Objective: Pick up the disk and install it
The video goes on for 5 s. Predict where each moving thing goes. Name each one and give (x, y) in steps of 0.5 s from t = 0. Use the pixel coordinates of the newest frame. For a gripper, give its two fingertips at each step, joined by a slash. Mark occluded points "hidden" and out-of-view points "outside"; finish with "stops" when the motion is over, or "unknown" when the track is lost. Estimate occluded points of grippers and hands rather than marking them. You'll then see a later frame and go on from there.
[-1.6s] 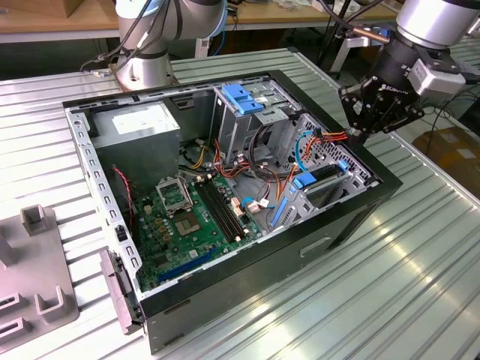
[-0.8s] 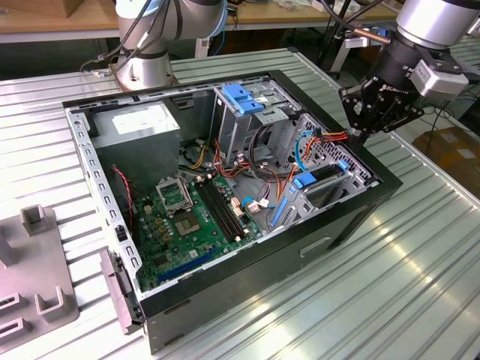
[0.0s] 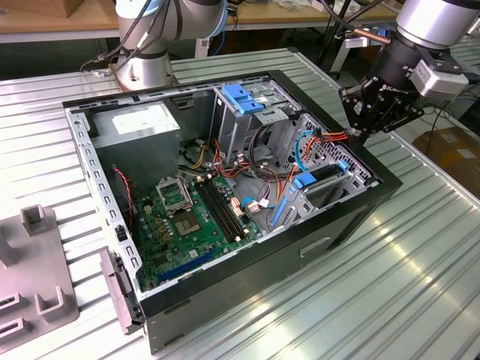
gripper: (355, 143)/(355, 143) (355, 143)/(356, 143) (350, 142)/(358, 143) (350, 140)/(358, 141) (350, 139)/(358, 139) (346, 136)/(358, 137) (340, 130)/(355, 132) (340, 132)/(355, 133) (340, 132)/(355, 134) (345, 133)/(349, 133) (347, 131)/(351, 131)

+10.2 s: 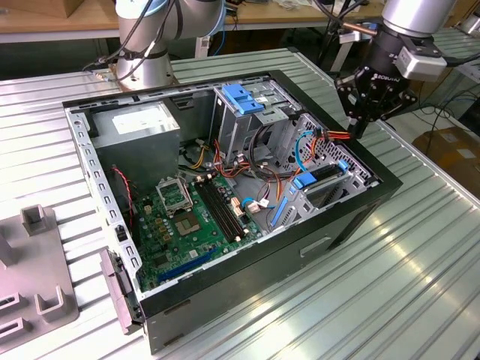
black SATA power connector with coloured wires: (353, 136) (350, 137) (347, 139) (345, 140) (343, 141) (342, 141) (341, 142) (340, 142) stops
gripper: (352, 132)/(356, 133) (352, 132)/(356, 133) (349, 134)/(352, 134) (343, 136)/(347, 136) (342, 136)/(346, 137) (342, 137)/(345, 138) (341, 138)/(345, 139) stops

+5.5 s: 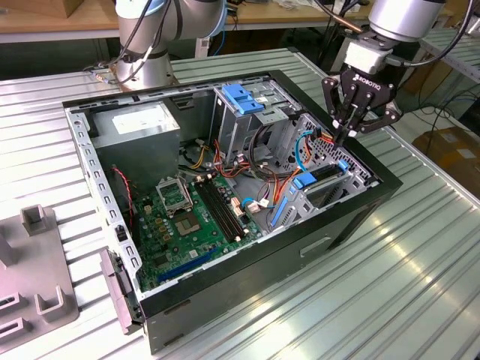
black SATA power connector with coloured wires: (336, 144) (335, 144) (334, 145) (332, 145) (330, 146) (327, 148) (328, 152) (329, 156) (330, 159) stops
gripper: (338, 139)/(341, 141) (337, 140)/(340, 142) (337, 140)/(340, 142) (336, 140)/(339, 142) (335, 141)/(337, 143) (331, 142)/(333, 145) (334, 148)/(336, 150) (334, 150)/(337, 153) (334, 152)/(336, 155) (333, 154)/(335, 156) (332, 156)/(335, 159)

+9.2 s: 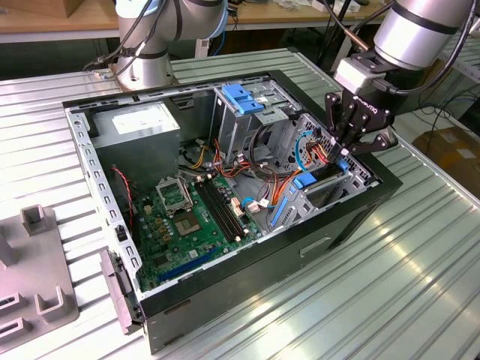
gripper: (332, 155)/(338, 160) (335, 157)/(335, 157) (335, 157)/(335, 157) (335, 157)/(335, 157) (338, 152)/(338, 152) (342, 143)/(342, 143) (335, 135)/(335, 135) (328, 126)/(328, 127) (326, 124)/(326, 124) (322, 123)/(322, 124) (314, 117)/(322, 124)

